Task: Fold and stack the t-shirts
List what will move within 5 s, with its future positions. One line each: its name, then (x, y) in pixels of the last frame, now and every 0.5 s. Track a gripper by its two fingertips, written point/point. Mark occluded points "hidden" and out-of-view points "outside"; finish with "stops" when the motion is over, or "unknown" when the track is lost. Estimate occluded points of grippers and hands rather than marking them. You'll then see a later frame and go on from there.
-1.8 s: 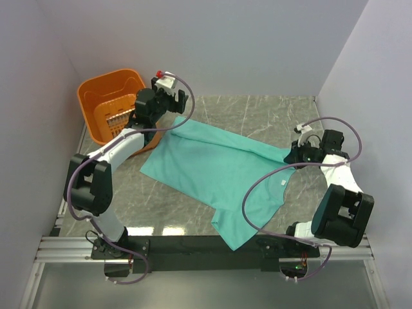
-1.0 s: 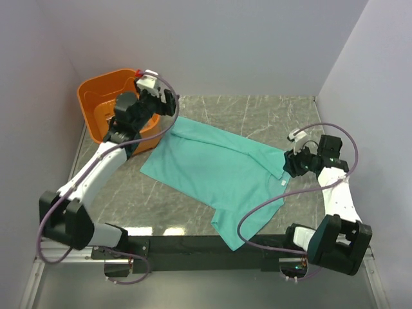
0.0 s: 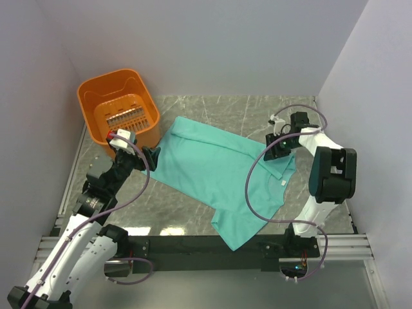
robot's left gripper: (137, 140)/(159, 147) (137, 140)/(159, 147) (137, 140)/(159, 147) (137, 140)/(159, 147) (137, 140)/(159, 147) (137, 140)/(159, 147) (138, 141)/(161, 147) (148, 162)/(166, 156) (140, 178)/(154, 165) (138, 180)/(151, 167) (138, 179)/(149, 167)
robot's right gripper: (264, 159)/(270, 158) (259, 158)/(265, 157) (255, 164)/(260, 162) (247, 175)/(251, 171) (252, 161)/(258, 157) (241, 168)/(247, 164) (249, 162)/(253, 156) (238, 212)/(235, 202) (233, 236)/(227, 226) (241, 250)/(234, 242) (236, 248)/(232, 243)

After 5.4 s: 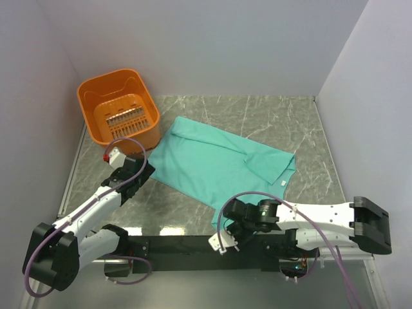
teal t-shirt: (221, 173) (221, 172) (222, 170) (222, 168) (225, 165) (227, 165) (227, 164) stops
robot's left gripper: (139, 179)/(150, 167) (140, 180)/(149, 170) (142, 171)/(147, 166) (145, 165)/(145, 165) (149, 160)/(149, 160) (160, 148)/(160, 148) (161, 143)/(161, 143) (164, 142)/(164, 142) (164, 140)/(165, 140) (166, 135)/(167, 135) (168, 133)/(168, 133)
robot's right gripper: (233, 240)/(233, 240) (240, 222)/(240, 222) (243, 216)/(243, 216) (249, 206)/(249, 206) (261, 194)/(261, 194) (267, 187)/(267, 187) (270, 179)/(270, 179) (270, 177)/(270, 177) (270, 176)/(270, 176) (272, 171)/(272, 171) (276, 162)/(276, 162)

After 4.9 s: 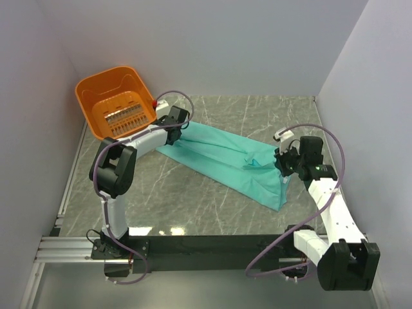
robot's left gripper: (168, 134)/(168, 134) (169, 133)/(169, 133) (171, 130)/(171, 130) (171, 128)/(171, 128) (171, 130)/(171, 130) (171, 130)/(171, 130) (170, 130)/(170, 130) (167, 132)/(167, 132) (167, 131)/(167, 131) (166, 128)/(171, 126) (173, 125)/(188, 123)
robot's right gripper: (276, 164)/(276, 164) (276, 156)/(276, 156) (279, 153)/(279, 153) (278, 151)/(278, 151) (278, 151)/(278, 151) (278, 151)/(278, 151) (279, 148)/(279, 148) (278, 144)/(278, 144) (278, 146)/(278, 146) (277, 147)/(279, 147) (284, 135)/(292, 132)

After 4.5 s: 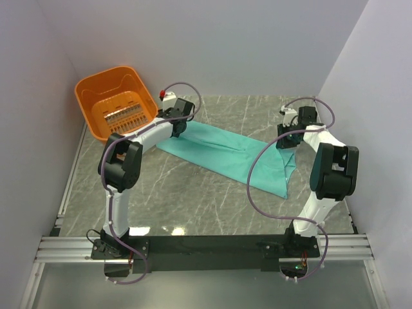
robot's left gripper: (166, 127)/(173, 125) (172, 127)/(188, 125) (161, 162)/(176, 158) (160, 157)/(172, 151) (163, 152)/(166, 151) (161, 162)/(161, 162) (169, 189)/(176, 185) (150, 177)/(166, 170) (147, 175)/(164, 167) stops
robot's right gripper: (277, 147)/(280, 146) (285, 136)/(293, 133) (289, 166)/(297, 165) (287, 160)/(295, 161) (289, 159)/(297, 160) (291, 161)/(299, 162) (290, 150)/(297, 150) (279, 141)/(286, 141) (280, 139)/(286, 140) (283, 133)/(283, 133) (282, 137)/(287, 138)

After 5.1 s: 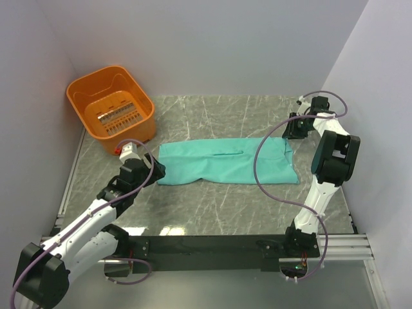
teal t-shirt: (227, 160) (227, 160) (227, 160) (227, 160) (228, 160) (234, 156) (238, 154) stops
robot's left gripper: (147, 174)/(163, 167) (147, 175)/(163, 168) (147, 176)/(163, 168) (147, 176)/(163, 168) (147, 176)/(163, 168) (149, 173)/(165, 166) (164, 147)/(178, 143) (168, 148)/(179, 146) (170, 145)/(174, 144) (170, 142)/(172, 141) (167, 140)/(174, 138)
robot's right gripper: (282, 137)/(287, 138) (281, 139)/(281, 139) (284, 128)/(284, 128) (282, 140)/(286, 141) (284, 135)/(284, 135) (288, 123)/(294, 125) (296, 153)/(303, 154) (291, 158)/(298, 159) (290, 161)/(297, 162) stops

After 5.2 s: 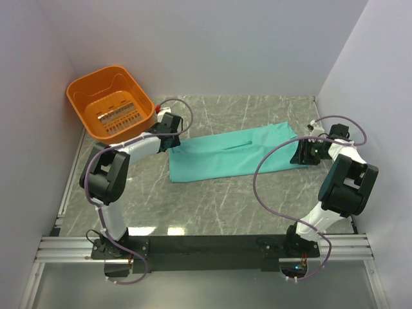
robot's left gripper: (168, 143)/(175, 142) (172, 147)/(173, 147) (171, 141)/(171, 141) (170, 141)/(170, 141) (168, 146)/(168, 146) (165, 167)/(165, 167) (163, 167)/(169, 165) (154, 156)/(168, 150) (132, 165)/(146, 157) (131, 171)/(145, 162) (131, 170)/(145, 162)
robot's right gripper: (291, 162)/(298, 162) (292, 162)/(299, 163) (292, 162)/(300, 163) (295, 162)/(302, 164) (298, 163)/(298, 163) (303, 141)/(303, 141) (295, 148)/(303, 146) (216, 191)/(217, 180) (178, 193)/(183, 187) (181, 196)/(186, 190) (186, 194)/(186, 194)

